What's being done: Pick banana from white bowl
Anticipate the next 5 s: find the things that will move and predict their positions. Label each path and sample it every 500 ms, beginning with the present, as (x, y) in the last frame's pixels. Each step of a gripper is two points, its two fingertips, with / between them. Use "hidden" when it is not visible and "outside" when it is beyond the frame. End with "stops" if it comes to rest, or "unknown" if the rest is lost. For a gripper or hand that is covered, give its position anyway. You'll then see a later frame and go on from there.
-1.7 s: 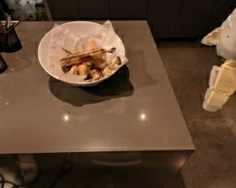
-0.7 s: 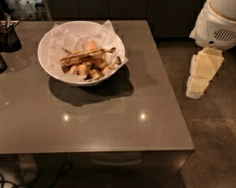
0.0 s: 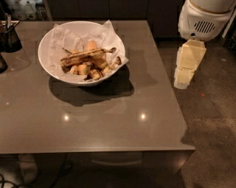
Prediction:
robot gripper: (181, 87)/(178, 79) (170, 81)/(168, 73) (157, 77)/(155, 70) (148, 75)/(147, 68) (141, 70)/(139, 62) (132, 65)/(129, 57) (126, 64)/(122, 56) (122, 64)/(117, 56) (117, 63)/(112, 55) (114, 63)/(108, 54) (111, 63)/(105, 54)

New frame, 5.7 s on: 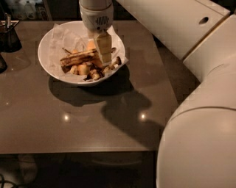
overripe brown-spotted banana: (86, 56) (86, 56) (86, 56) (86, 56) (86, 56) (86, 56) (86, 56) (87, 56) (87, 56) (90, 50) (94, 45)
robot gripper: (107, 64)/(100, 54) (104, 63)/(98, 53) (103, 61)/(97, 52) (102, 61)/(96, 51) (101, 62)/(95, 52) (100, 63)/(94, 52) (99, 62)/(94, 52) (99, 60)/(95, 53) (98, 59)/(95, 53) (100, 55)/(96, 48) (102, 52)/(98, 45)

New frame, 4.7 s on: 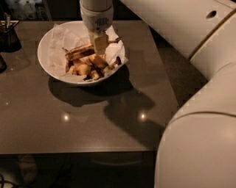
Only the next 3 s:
overripe brown-spotted banana: (91, 48) (93, 44) (91, 42) (89, 42) (86, 41) (85, 42) (86, 43)
robot gripper: (100, 54)/(97, 47) (101, 52)/(97, 45) (97, 50)/(92, 43) (94, 51)/(89, 43) (91, 51)/(87, 43) (90, 53)/(85, 44) (91, 57)/(86, 47)

